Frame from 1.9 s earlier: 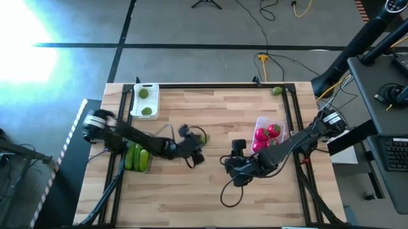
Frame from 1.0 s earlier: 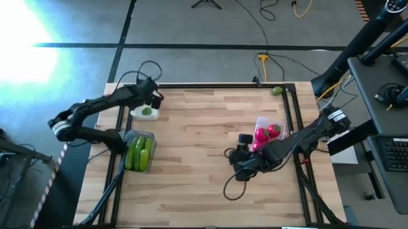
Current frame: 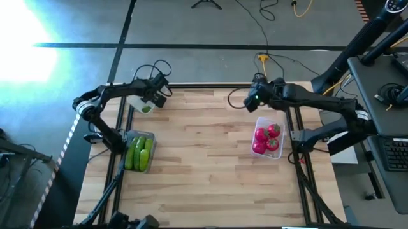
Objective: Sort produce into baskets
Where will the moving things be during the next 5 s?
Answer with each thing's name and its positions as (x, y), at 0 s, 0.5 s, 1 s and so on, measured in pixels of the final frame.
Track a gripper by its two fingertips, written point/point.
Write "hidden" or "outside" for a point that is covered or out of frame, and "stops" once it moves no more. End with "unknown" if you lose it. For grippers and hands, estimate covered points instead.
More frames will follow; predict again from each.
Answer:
green lime: hidden hidden hidden hidden hidden hidden hidden (205, 130) (207, 141) (208, 145) (208, 145)
robot's left gripper: (145, 92)/(152, 96) (148, 95)/(155, 100) (175, 137)/(177, 144) (171, 147)/(173, 158) (174, 152)/(176, 162) (176, 154)/(178, 164) (177, 153)/(179, 164) (177, 149)/(180, 159) (189, 152)/(193, 162) (203, 146)/(207, 158) (207, 136)/(210, 147)
robot's right gripper: (253, 93)/(262, 87) (257, 89)/(268, 83) (264, 88)/(273, 86) (269, 86)/(278, 91) (276, 85)/(282, 91) (273, 88)/(278, 91) (234, 88)/(241, 87) (205, 124)/(207, 118) (207, 146)/(207, 139) (207, 147)/(208, 137) (218, 151)/(219, 137)

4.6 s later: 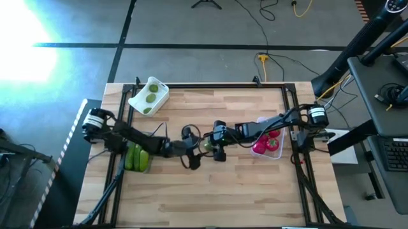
white plastic basket: (149, 97) (149, 97) (149, 97) (149, 97) (149, 97) (149, 97) (147, 99) (144, 102) (141, 105) (141, 104) (147, 100)
green lime: (153, 88) (153, 88) (153, 88) (153, 88) (153, 88) (153, 88) hidden hidden hidden (149, 97) (156, 94)
green lime: (208, 145) (208, 145) (207, 144) (207, 144) hidden hidden hidden hidden hidden (142, 105) (150, 101)
robot's left gripper: (205, 141)/(209, 153) (209, 134)/(211, 146) (209, 140)/(210, 151) (210, 140)/(210, 147) (172, 107)/(177, 113) (142, 97)/(149, 99) (135, 102)/(141, 106) (128, 107)/(134, 113) (133, 104)/(142, 110) (143, 93)/(152, 97) (146, 85)/(154, 89)
robot's right gripper: (208, 148)/(208, 137) (219, 152)/(220, 138) (223, 150)/(225, 136) (226, 153)/(228, 140) (232, 155)/(235, 143) (230, 157)/(234, 145) (231, 159)/(234, 147) (233, 166)/(235, 153) stops

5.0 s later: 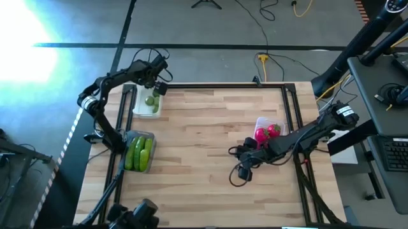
robot's left gripper: (146, 85)/(154, 89) (164, 93)/(170, 99) (181, 120)/(184, 129) (185, 133)/(184, 144) (176, 132)/(175, 142) (172, 130)/(171, 141) (167, 131)/(166, 142) (165, 133)/(165, 144) (165, 137)/(163, 148) (166, 135)/(165, 145) (164, 133)/(163, 144)
robot's right gripper: (234, 167)/(237, 155) (226, 161)/(228, 147) (206, 147)/(209, 133) (213, 148)/(213, 134) (227, 135)/(230, 121) (239, 138)/(240, 123) (256, 139)/(256, 124) (263, 144)/(261, 130) (261, 140)/(259, 126) (258, 137)/(258, 124) (257, 138)/(257, 125)

